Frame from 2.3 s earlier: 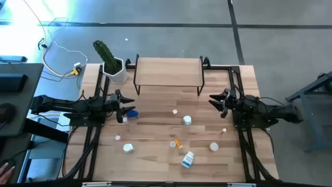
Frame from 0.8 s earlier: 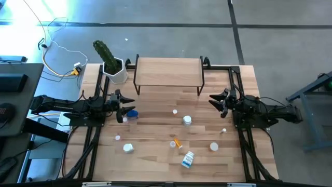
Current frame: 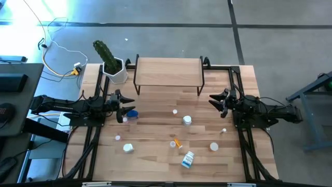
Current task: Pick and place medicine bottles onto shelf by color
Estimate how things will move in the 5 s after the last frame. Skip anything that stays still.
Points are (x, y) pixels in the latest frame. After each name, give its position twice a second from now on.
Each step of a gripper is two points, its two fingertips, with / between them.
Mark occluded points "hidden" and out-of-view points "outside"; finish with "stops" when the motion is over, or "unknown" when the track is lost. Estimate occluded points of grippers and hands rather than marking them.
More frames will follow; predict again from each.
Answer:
robot's right gripper: (208, 101)/(209, 96) (208, 101)/(209, 96) (208, 101)/(209, 97) (208, 104)/(208, 97) (211, 102)/(213, 93) (200, 105)/(203, 97) (189, 113)/(193, 105) (184, 120)/(189, 112) (184, 123)/(188, 114) (185, 121)/(188, 116) (182, 120)/(185, 116)

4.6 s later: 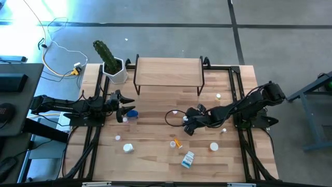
white bottle with blue label: (187, 121) (183, 117) (178, 96) (185, 71) (191, 68) (193, 66) stops
robot's left gripper: (135, 101)/(136, 107) (135, 101)/(136, 107) (135, 101)/(136, 107) (135, 101)/(136, 107) (135, 101)/(136, 107) (135, 102)/(136, 107) (135, 100)/(136, 106) (134, 97)/(134, 103) (133, 107)/(131, 114) (130, 128)/(126, 136) (124, 133)/(121, 141)
robot's right gripper: (185, 121)/(187, 117) (180, 118)/(183, 114) (176, 96)/(180, 92) (188, 66)/(193, 63) (191, 62)/(195, 60) (190, 63)/(195, 61) (189, 64)/(196, 60) (195, 57)/(202, 54) (201, 53)/(209, 50) stops

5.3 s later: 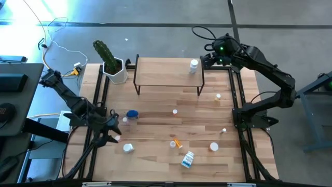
pink bottle with white cap: (119, 138) (119, 138) (119, 138) (119, 138) (119, 138) (119, 138) (119, 138) (120, 137) (123, 134) (129, 125) (134, 109)
robot's left gripper: (120, 135)/(118, 143) (115, 136)/(113, 143) (117, 134)/(117, 142) (118, 133)/(118, 141) (118, 134)/(118, 139) (119, 136)/(119, 140) (119, 136)/(119, 140) (119, 137)/(119, 140) (123, 131)/(123, 135) (128, 122)/(128, 126) (134, 106)/(134, 109)

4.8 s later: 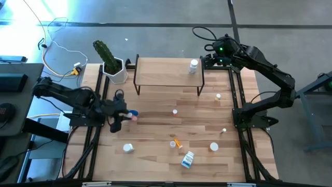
pink bottle with white cap: (132, 117) (136, 96) (141, 76) (145, 56) hidden hidden hidden hidden hidden hidden hidden
robot's left gripper: (132, 114)/(132, 117) (135, 92)/(136, 96) (139, 66)/(140, 70) (143, 53)/(144, 56) (146, 59)/(148, 61) (144, 65)/(146, 67) (143, 65)/(145, 68) (143, 65)/(145, 68) (142, 63)/(144, 67) (137, 62)/(140, 66) (143, 75)/(145, 80)
robot's right gripper: (205, 58)/(212, 55) (205, 58)/(212, 55) (205, 56)/(213, 54) (205, 57)/(213, 54) (205, 57)/(213, 53) (206, 57)/(213, 53) (206, 56)/(213, 53) (206, 57)/(213, 53) (205, 57)/(212, 53) (200, 63)/(207, 59) (195, 75)/(199, 70)

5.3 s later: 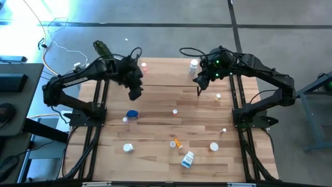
robot's left gripper: (140, 86)/(142, 90) (135, 100)/(135, 106) (131, 108)/(130, 114) (130, 110)/(130, 116) (130, 110)/(129, 116) (130, 109)/(129, 115) (129, 108)/(128, 114) (129, 108)/(128, 114) (129, 106)/(129, 112) (130, 99)/(131, 105) (130, 98)/(131, 104)
robot's right gripper: (193, 81)/(197, 76) (186, 99)/(190, 93) (181, 125)/(183, 117) (172, 144)/(172, 135) (171, 147)/(171, 139) (172, 148)/(173, 140) (173, 148)/(174, 144) (167, 140)/(167, 136) (165, 107)/(167, 102) (173, 76)/(175, 72) (180, 60)/(183, 58)

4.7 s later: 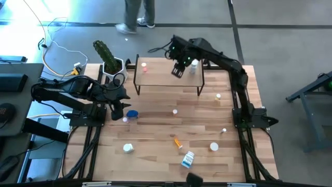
clear jar with blue lid: (133, 116) (133, 116) (133, 116) (133, 116) (133, 116) (133, 116) (133, 116) hidden hidden hidden (137, 98)
robot's left gripper: (130, 99)/(131, 105) (130, 95)/(131, 102) (129, 94)/(131, 100) (129, 94)/(132, 102) (126, 97)/(129, 106) (126, 103)/(129, 112) (128, 107)/(130, 116) (131, 108)/(133, 117) (132, 111)/(133, 118) (133, 110)/(135, 115) (136, 95)/(138, 100)
robot's right gripper: (178, 68)/(180, 65) (181, 61)/(183, 59) (182, 64)/(184, 61) (181, 65)/(184, 60) (181, 61)/(184, 56) (181, 59)/(185, 53) (181, 58)/(185, 53) (181, 58)/(185, 52) (181, 58)/(185, 52) (181, 58)/(185, 52) (185, 53)/(189, 48)

